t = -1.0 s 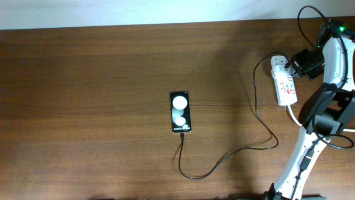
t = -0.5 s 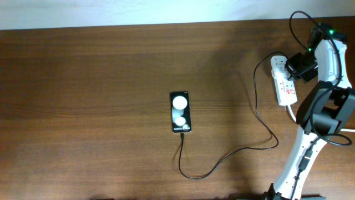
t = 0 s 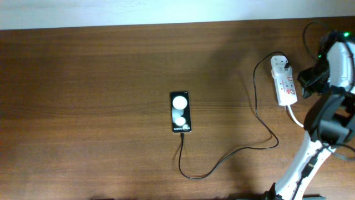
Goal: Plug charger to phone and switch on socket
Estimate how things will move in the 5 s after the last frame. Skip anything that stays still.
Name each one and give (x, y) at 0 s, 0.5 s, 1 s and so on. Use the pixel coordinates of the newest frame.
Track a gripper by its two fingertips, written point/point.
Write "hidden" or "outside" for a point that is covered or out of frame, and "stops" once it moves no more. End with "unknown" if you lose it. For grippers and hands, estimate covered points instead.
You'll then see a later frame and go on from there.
robot's left gripper: outside outside (69, 134)/(97, 122) (80, 133)/(107, 124) (80, 132)/(107, 123) (89, 127)/(120, 126) stops
robot's right gripper: (304, 97)/(304, 98) (342, 39)/(347, 44) outside outside outside outside outside outside (262, 116)/(280, 119) (251, 120)/(268, 127) (251, 120)/(268, 127)

